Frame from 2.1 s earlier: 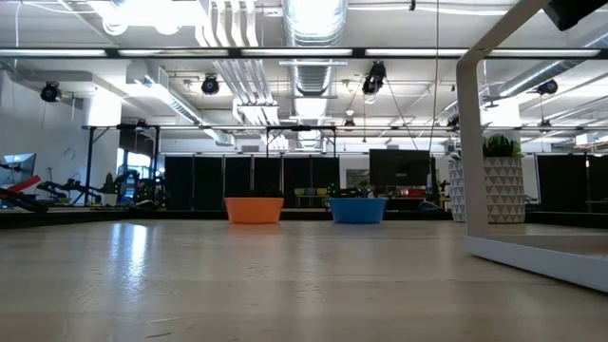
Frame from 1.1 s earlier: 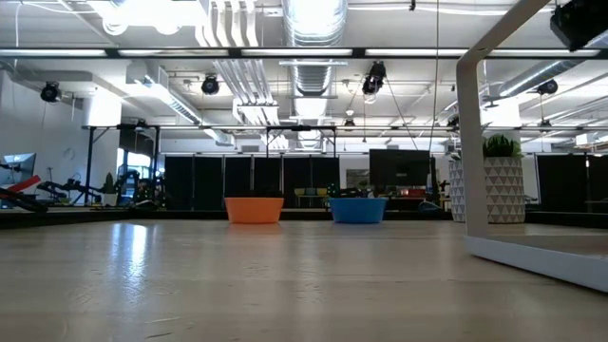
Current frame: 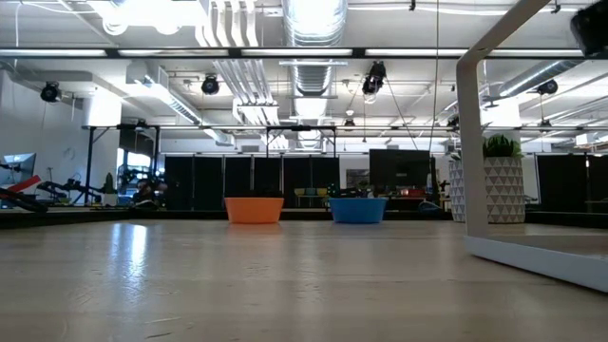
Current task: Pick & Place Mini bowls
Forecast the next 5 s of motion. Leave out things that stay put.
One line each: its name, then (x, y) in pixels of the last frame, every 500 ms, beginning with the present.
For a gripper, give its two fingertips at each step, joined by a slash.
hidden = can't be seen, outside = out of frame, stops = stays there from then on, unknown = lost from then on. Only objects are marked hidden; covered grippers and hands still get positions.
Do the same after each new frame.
right gripper: outside (565, 81)/(573, 85) (514, 48)/(521, 52) (504, 39)/(508, 41) outside outside outside outside outside outside outside

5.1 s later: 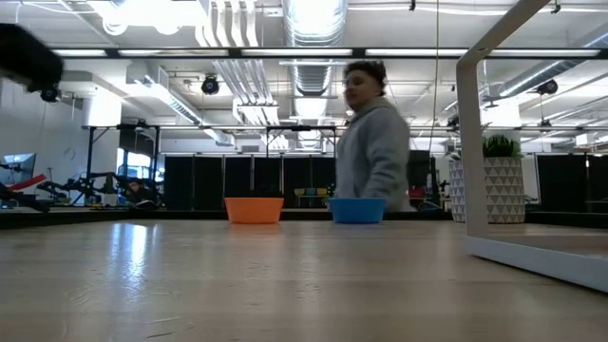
red bowl: hidden hidden (265, 97) (295, 154) (303, 191) (304, 203) (303, 208) (303, 214) stops
left gripper: outside outside (237, 99)/(240, 96) (278, 150)/(284, 145) (294, 187)/(299, 183) (298, 191)/(302, 187) (303, 178)/(308, 174) (309, 166)/(313, 160) (277, 124)/(281, 118) (235, 74)/(239, 69) (194, 25)/(197, 20)

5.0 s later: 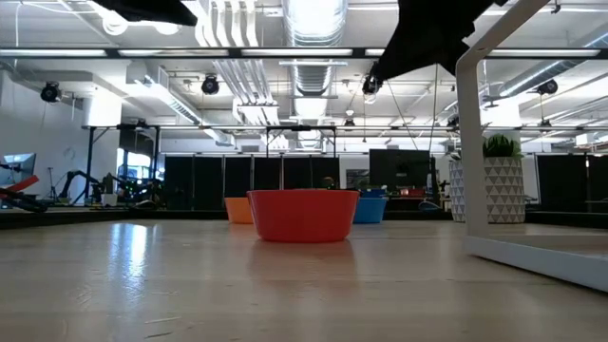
red bowl: (303, 215) (303, 215) (303, 215) (298, 215) (312, 209) (325, 204) (420, 83) (488, 8) hidden hidden hidden
left gripper: (194, 25)/(197, 20) (196, 30)/(199, 26) (197, 29)/(199, 25) (197, 29)/(199, 25) (197, 29)/(199, 25) (197, 29)/(199, 25) (197, 29)/(199, 24) (200, 22)/(202, 17) (204, 13)/(206, 7) stops
right gripper: (371, 73)/(378, 80) (362, 118)/(373, 127) (349, 173)/(363, 179) (333, 197)/(349, 199) (337, 191)/(348, 193) (341, 185)/(348, 187) outside outside outside outside outside

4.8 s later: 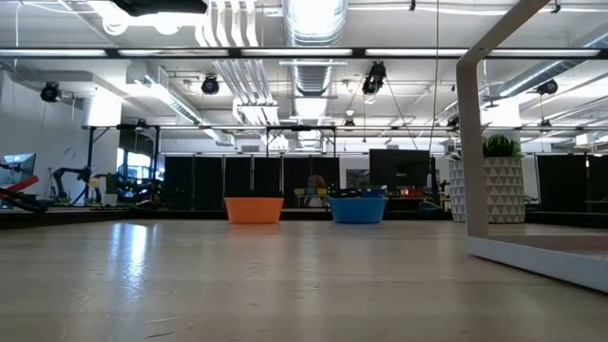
left gripper: (204, 12)/(206, 7) (204, 12)/(206, 7) (204, 12)/(206, 7) (205, 13)/(207, 8) (208, 17)/(211, 12) (208, 18)/(211, 13) (208, 19)/(210, 14) (207, 20)/(210, 15) (206, 23)/(209, 17) (204, 27)/(207, 21) (203, 29)/(206, 23)
right gripper: outside outside outside outside outside (421, 53)/(428, 56) (405, 86)/(412, 88) (390, 119)/(396, 121) (376, 139)/(384, 141) (360, 149)/(370, 152) (335, 174)/(345, 177)

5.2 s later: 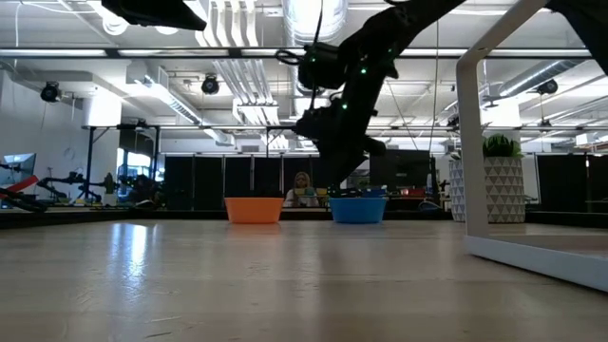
right gripper: (325, 184)/(335, 187) (331, 197)/(340, 198) (331, 197)/(338, 198) (331, 198)/(336, 198) (330, 181)/(336, 182) (354, 133)/(363, 133) (373, 142)/(385, 143) (375, 173)/(391, 176) (374, 193)/(388, 195) (376, 198)/(386, 197) (381, 197)/(388, 196)

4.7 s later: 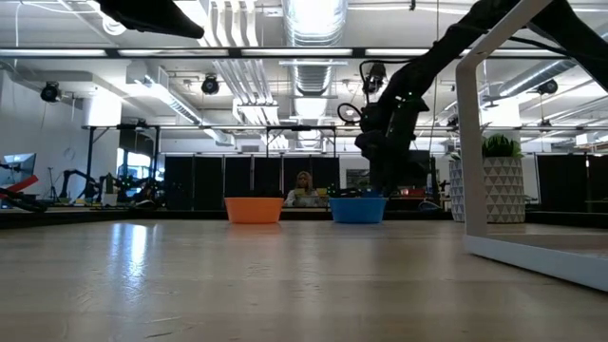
blue bowl: (357, 210) (357, 210) (357, 210) (357, 210) (357, 210) (361, 209) (370, 209) (381, 210) (390, 210) stops
right gripper: (377, 198)/(387, 197) (383, 197)/(389, 196) (393, 157)/(398, 157) (387, 173)/(391, 175) (376, 184)/(382, 187) (381, 194)/(387, 196) (392, 194)/(398, 196) (401, 190)/(408, 191) (408, 187)/(415, 188) (408, 193)/(416, 194) (408, 199)/(416, 199)

